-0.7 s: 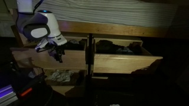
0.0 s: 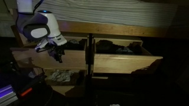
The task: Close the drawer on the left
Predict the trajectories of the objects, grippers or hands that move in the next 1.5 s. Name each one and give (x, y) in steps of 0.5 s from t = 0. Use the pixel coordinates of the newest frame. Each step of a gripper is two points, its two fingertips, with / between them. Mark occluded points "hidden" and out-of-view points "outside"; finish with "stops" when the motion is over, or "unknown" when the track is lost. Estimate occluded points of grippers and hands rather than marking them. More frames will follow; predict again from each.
wooden drawer: (51, 55) (53, 53) (58, 48) (61, 46)
robot gripper: (61, 63)/(62, 62) (63, 56)/(64, 55) (66, 46)/(68, 46) (67, 47)/(69, 46)

